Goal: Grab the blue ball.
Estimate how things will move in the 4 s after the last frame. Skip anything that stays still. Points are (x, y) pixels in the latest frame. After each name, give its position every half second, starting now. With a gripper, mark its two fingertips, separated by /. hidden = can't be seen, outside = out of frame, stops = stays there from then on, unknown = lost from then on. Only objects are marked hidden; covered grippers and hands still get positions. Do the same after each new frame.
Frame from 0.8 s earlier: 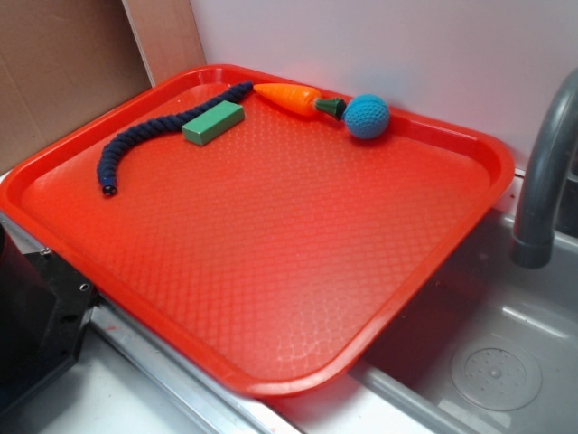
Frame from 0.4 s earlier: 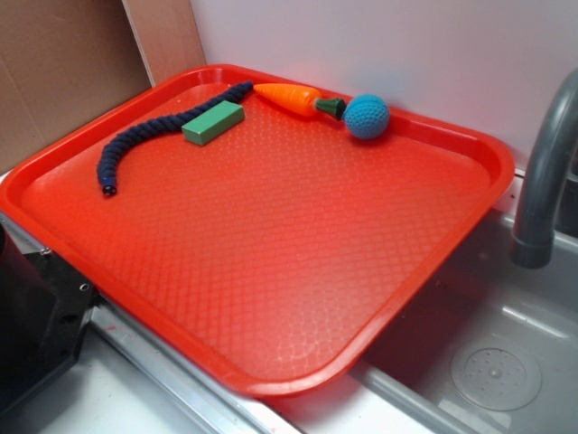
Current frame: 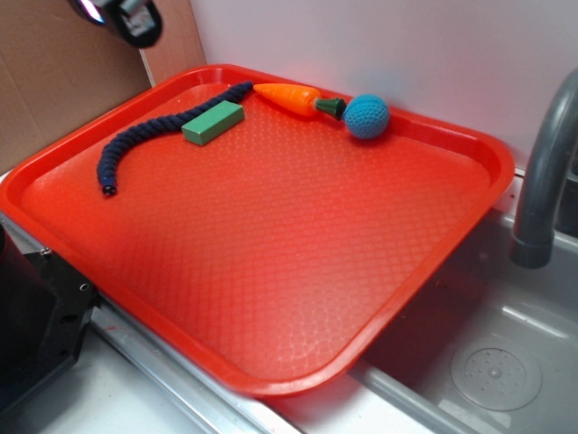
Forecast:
blue ball: (367, 117) (367, 117) (367, 117) (367, 117) (367, 117) (366, 118) (365, 120) (326, 87) (232, 45)
robot's right gripper: (108, 24)/(143, 38) (129, 36)/(164, 46) (199, 45)/(240, 62) (273, 71)/(312, 101) (328, 89)/(360, 125) (356, 115)/(390, 154) (366, 125)/(390, 150) (352, 123)/(368, 139) (214, 44)/(229, 52)

